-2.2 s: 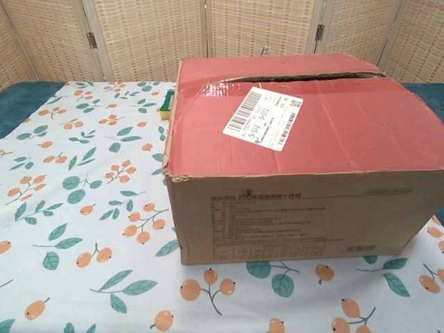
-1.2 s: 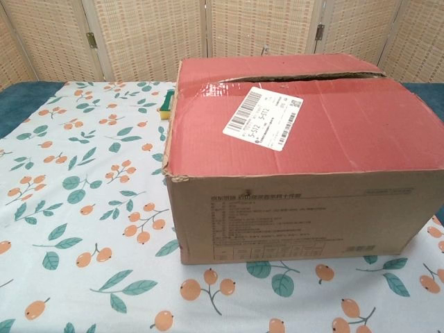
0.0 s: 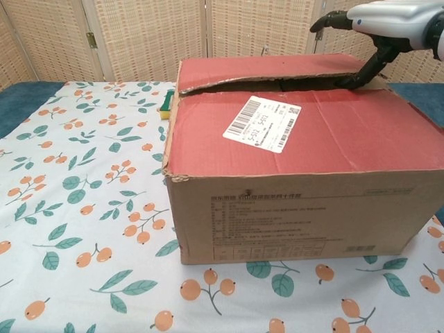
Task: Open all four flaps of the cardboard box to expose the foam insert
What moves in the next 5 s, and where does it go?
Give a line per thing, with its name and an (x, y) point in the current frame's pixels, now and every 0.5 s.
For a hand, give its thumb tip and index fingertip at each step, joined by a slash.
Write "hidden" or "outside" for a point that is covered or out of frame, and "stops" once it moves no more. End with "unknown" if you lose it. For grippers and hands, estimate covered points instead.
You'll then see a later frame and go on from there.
right robot hand: (336, 83)/(312, 30) (324, 5)/(307, 0) outside outside outside (382, 0)/(330, 13) (393, 0)/(341, 24) (401, 0)/(347, 35) (405, 0)/(352, 27) (411, 0)/(360, 14) outside

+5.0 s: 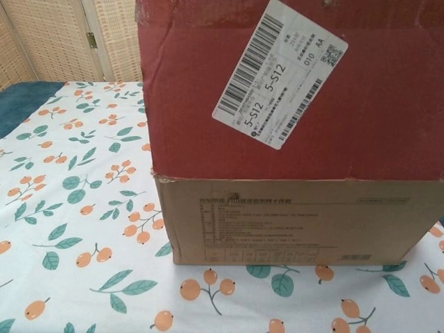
cardboard box with red flaps: (296, 164) (296, 172) (296, 178) (296, 178) (296, 178) (296, 178) (296, 178) (296, 178) (299, 178) stops
right robot hand: outside outside outside outside (272, 52)/(287, 74) (265, 88)/(285, 105) (266, 102)/(289, 116) (291, 77)/(312, 95) (354, 26)/(370, 39) outside outside

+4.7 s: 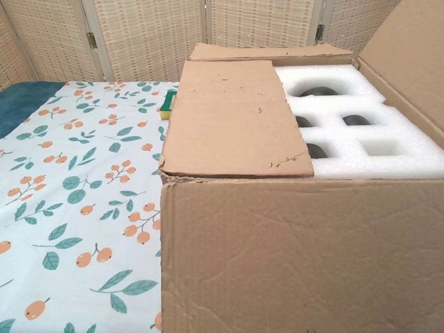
left robot hand: outside outside outside (20, 65)/(70, 32) (137, 49)/(172, 71) (221, 53)/(242, 84) (247, 56)/(263, 85) (266, 64)/(275, 93) (281, 69)/(287, 98) (282, 73)/(285, 101) (280, 68)/(281, 96)

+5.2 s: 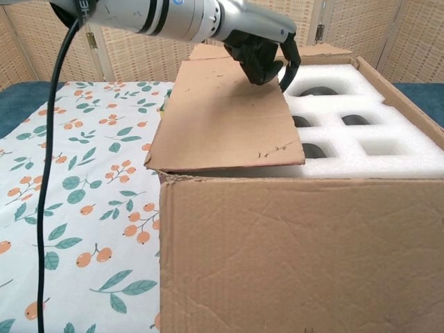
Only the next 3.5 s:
left robot hand: (281, 63)/(281, 92) (281, 37)/(280, 69) (259, 2)/(266, 23) (219, 0)/(229, 2) outside outside outside outside

